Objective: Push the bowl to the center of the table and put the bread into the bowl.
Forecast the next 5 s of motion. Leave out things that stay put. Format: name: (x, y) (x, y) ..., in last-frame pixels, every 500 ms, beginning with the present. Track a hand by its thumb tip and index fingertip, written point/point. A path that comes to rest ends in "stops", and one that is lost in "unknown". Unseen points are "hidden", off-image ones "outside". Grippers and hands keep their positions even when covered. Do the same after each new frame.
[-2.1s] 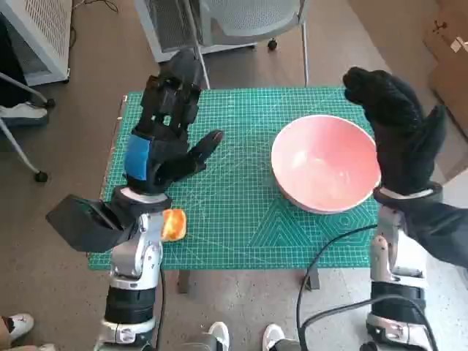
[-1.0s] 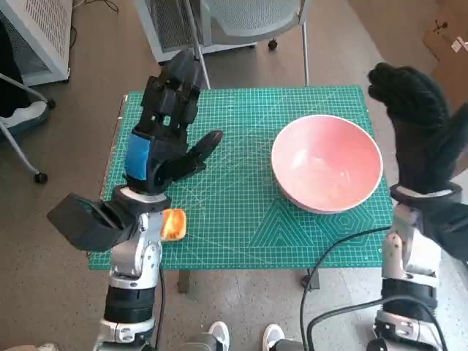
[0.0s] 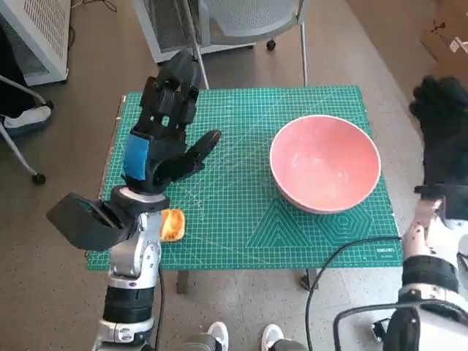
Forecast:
pink bowl: (325, 164) (325, 164) (311, 166) (289, 171) (272, 174) (261, 178) stops
left robot hand: (219, 132)/(186, 50) (219, 132)/(186, 50) (217, 133)/(184, 53) (214, 136)/(179, 56) (208, 137)/(171, 59) (202, 138)/(164, 62) (198, 139)/(158, 62) (191, 139)/(149, 61) (169, 166)/(146, 80) (152, 212)/(159, 131) (153, 236)/(170, 165)
right robot hand: (467, 100)/(431, 78) (443, 118)/(408, 109) (412, 125)/(378, 122) (379, 120)/(347, 120) (361, 106)/(327, 106) (347, 98)/(314, 100) (375, 83)/(334, 77) (440, 61)/(377, 34) (465, 90)/(371, 43) (461, 93)/(367, 46) (452, 92)/(360, 49)

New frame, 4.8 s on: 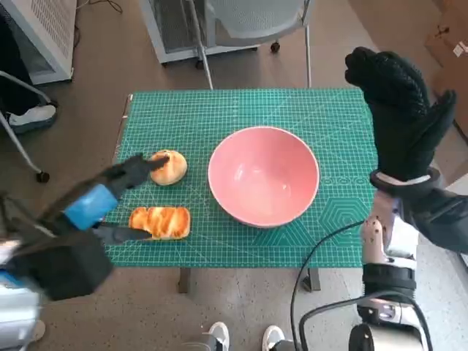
oblong striped bread: (155, 226) (155, 226) (155, 226) (155, 225) (155, 222) (155, 216) (177, 197) (229, 169) (263, 170) (265, 174) (260, 181)
left robot hand: (152, 235)/(168, 159) (154, 238)/(172, 175) (155, 241)/(176, 191) (157, 242)/(177, 198) (157, 241)/(176, 198) (156, 235)/(177, 197) (176, 217)/(201, 175) (224, 187)/(258, 148) (254, 187)/(290, 154) (255, 190)/(290, 160) (228, 187)/(260, 141)
right robot hand: (452, 91)/(360, 49) (452, 92)/(360, 50) (451, 93)/(359, 51) (451, 93)/(358, 51) (448, 95)/(356, 52) (446, 97)/(354, 54) (445, 97)/(354, 54) (445, 99)/(355, 56) (459, 106)/(365, 61) (467, 113)/(374, 65) (465, 115)/(373, 66)

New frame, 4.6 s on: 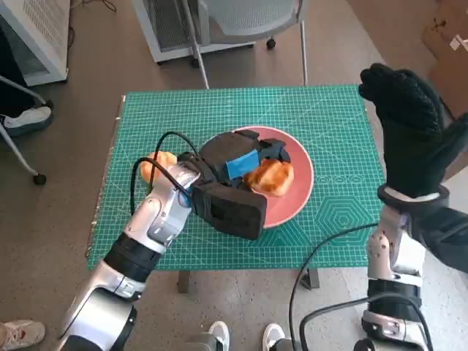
oblong striped bread: (264, 175) (259, 182) (255, 190) (252, 195) stops
round bread bun: (162, 169) (162, 169) (162, 169) (162, 169) (162, 169) (162, 169) (162, 169) (159, 166) (152, 153) (162, 133) (183, 113)
left robot hand: (254, 191)/(289, 161) (221, 186)/(253, 136) (188, 180)/(217, 112) (158, 181)/(184, 103) (136, 190)/(156, 118) (152, 192)/(170, 130) (165, 189)/(185, 135) (167, 184)/(186, 145) (161, 171)/(177, 149) (171, 153)/(187, 133) (193, 134)/(209, 110)
right robot hand: (467, 115)/(375, 66) (464, 115)/(372, 66) (461, 114)/(369, 66) (457, 113)/(366, 67) (452, 110)/(362, 67) (450, 107)/(359, 65) (453, 104)/(360, 63) (461, 108)/(366, 64) (466, 113)/(370, 68) (465, 114)/(369, 69) (461, 113)/(367, 67)

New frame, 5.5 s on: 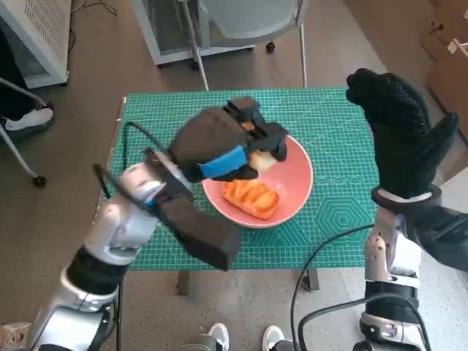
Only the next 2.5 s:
round bread bun: (255, 148) (255, 157) (261, 162) (266, 170) (263, 168) (266, 170)
left robot hand: (258, 174)/(282, 158) (258, 182)/(282, 165) (259, 179)/(291, 133) (259, 177)/(282, 103) (244, 167)/(249, 72) (216, 153)/(206, 42)
right robot hand: (454, 114)/(361, 70) (461, 119)/(366, 74) (467, 121)/(372, 72) (467, 119)/(372, 70) (466, 109)/(369, 62) (463, 93)/(366, 46)

